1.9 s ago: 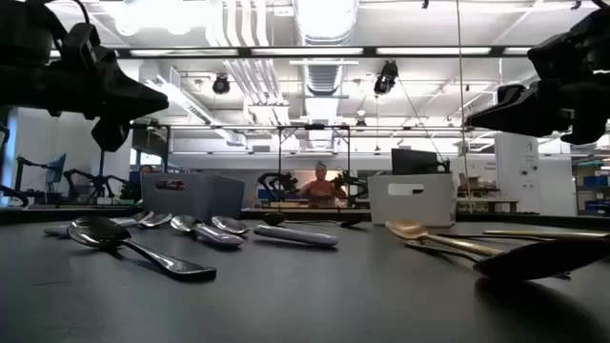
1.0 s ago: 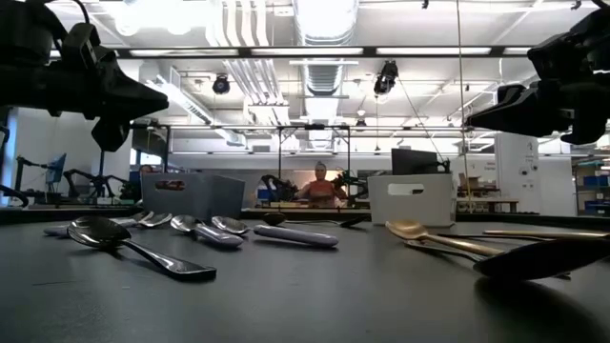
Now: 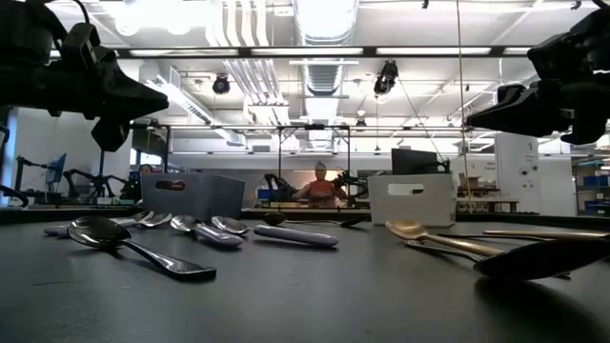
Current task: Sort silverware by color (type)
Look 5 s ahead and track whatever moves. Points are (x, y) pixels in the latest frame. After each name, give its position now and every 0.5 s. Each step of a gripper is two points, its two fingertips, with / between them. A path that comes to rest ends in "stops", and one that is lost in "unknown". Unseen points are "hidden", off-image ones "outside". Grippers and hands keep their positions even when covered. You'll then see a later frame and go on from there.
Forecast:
left gripper: (169, 105)/(167, 97) (155, 52)/(152, 49) (141, 0)/(137, 0) (146, 3)/(143, 0) (154, 14)/(152, 7) (175, 0)/(172, 0) outside outside outside outside outside
right gripper: (464, 124)/(468, 118) (463, 84)/(468, 76) (462, 44)/(467, 33) (399, 63)/(401, 54) (367, 75)/(364, 66) (345, 98)/(339, 90) (368, 129)/(360, 124) (376, 132)/(368, 127) (384, 136)/(375, 131) (394, 141)/(383, 134) (414, 150)/(392, 139)

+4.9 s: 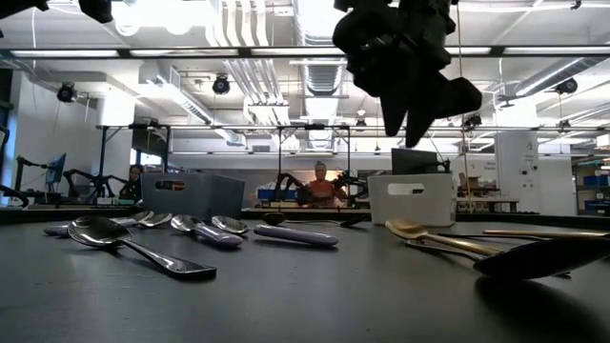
silver metal spoon: (522, 238) (522, 238) (522, 238) (522, 238) (522, 238) (523, 234) (525, 225) (516, 220) (491, 222) (482, 225) (477, 229)
right gripper: (411, 148)/(391, 137) (429, 158)/(396, 147) (473, 180)/(447, 172) (474, 204)/(462, 197) (476, 228)/(478, 222) (474, 237)/(484, 233) (468, 225)/(476, 223) (456, 220)/(462, 218) (434, 225)/(440, 224) (428, 227)/(438, 226) (426, 229)/(440, 227)

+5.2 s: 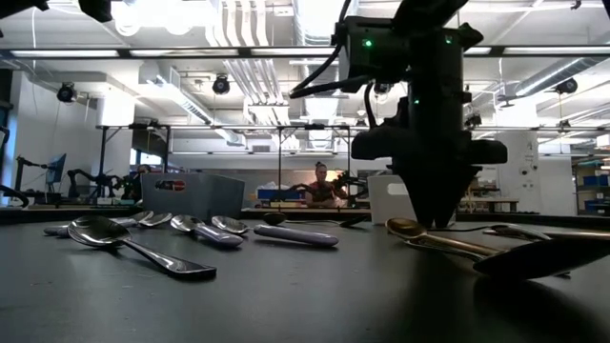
silver metal spoon: (475, 231) (461, 209) (447, 188) (403, 149) (340, 98) (292, 48) (303, 14) (318, 30) (359, 91) (389, 121) (408, 151)
left gripper: outside outside outside outside outside outside outside (186, 7)/(184, 1) (196, 14)/(194, 7) (202, 25)/(199, 18) (201, 25)/(199, 18)
right gripper: (425, 230)/(441, 228) (415, 210)/(427, 209) (405, 191)/(413, 190) (371, 146)/(377, 144) (321, 83)/(325, 80) (284, 27)/(287, 23) (297, 0)/(301, 0) (310, 15)/(314, 14) (349, 80)/(353, 77) (375, 108)/(381, 107) (399, 133)/(405, 133)

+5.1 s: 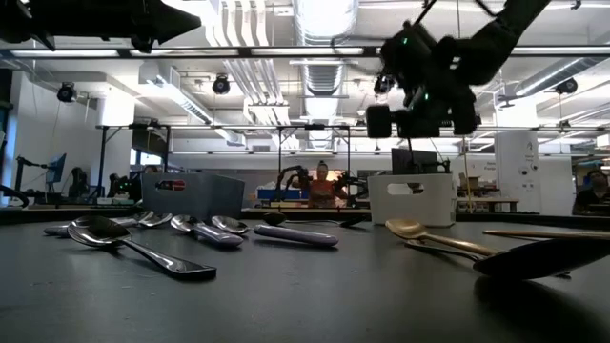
silver metal spoon: (411, 157) (416, 184) (418, 191) (419, 192) (419, 192) hidden hidden hidden hidden hidden hidden
left gripper: (201, 25)/(199, 18) (201, 25)/(199, 18) (201, 25)/(199, 18) (201, 25)/(199, 18) (201, 25)/(199, 18) (201, 25)/(199, 18) (201, 25)/(199, 18) (202, 25)/(200, 19) (203, 26)/(201, 19) (207, 26)/(204, 16) (221, 22)/(218, 10)
right gripper: (403, 138)/(410, 138) (412, 164)/(417, 164) (416, 171)/(421, 171) (416, 174)/(422, 174) (416, 174)/(423, 174) (411, 175)/(427, 175) (406, 176)/(430, 176) (401, 171)/(430, 171) (391, 157)/(421, 157) (369, 129)/(392, 129) (352, 79)/(362, 77)

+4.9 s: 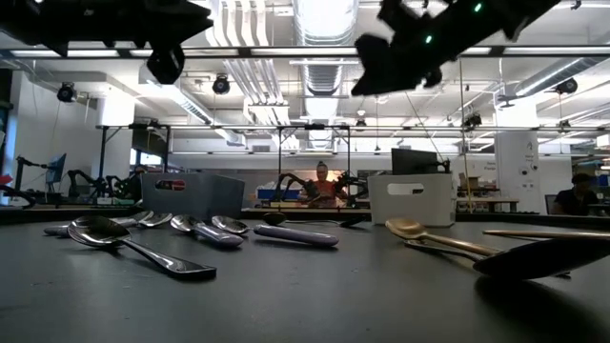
gray-handled spoon: (206, 231) (206, 231) (206, 231) (206, 231) (206, 231) (206, 231) (206, 231) (206, 231) (206, 231) (194, 231) (193, 231)
left gripper: (213, 24)/(211, 11) (250, 15)/(247, 3) (271, 57)/(274, 50) (270, 106)/(276, 100) (269, 156)/(278, 150) (268, 205)/(280, 199) (268, 225)/(284, 216) (268, 241)/(288, 229) (262, 241)/(281, 233) (277, 229)/(285, 223) (282, 199)/(291, 194)
right gripper: (351, 93)/(364, 93) (356, 24)/(353, 12) outside outside outside outside outside outside outside outside outside

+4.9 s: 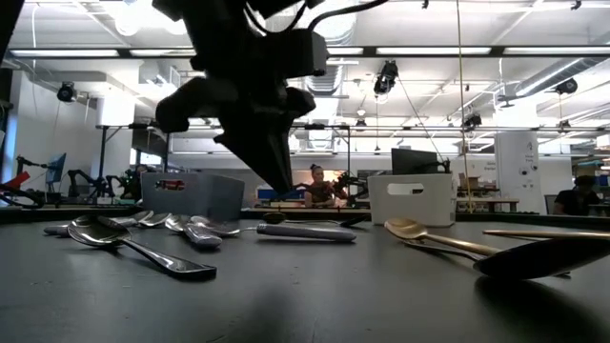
gray-handled fork: (277, 231) (277, 231) (277, 231) (277, 231) (279, 231) (283, 228) (287, 231) (290, 231) (291, 231) (291, 227) (287, 191)
left gripper: (283, 194)/(291, 190) (278, 218)/(293, 212) (270, 239)/(287, 228) (271, 239)/(283, 230) (275, 238)/(285, 230) (278, 216)/(285, 211) (271, 208)/(280, 203) (247, 223)/(265, 213) (237, 234)/(255, 223) (242, 235)/(254, 225) (243, 203)/(254, 194)

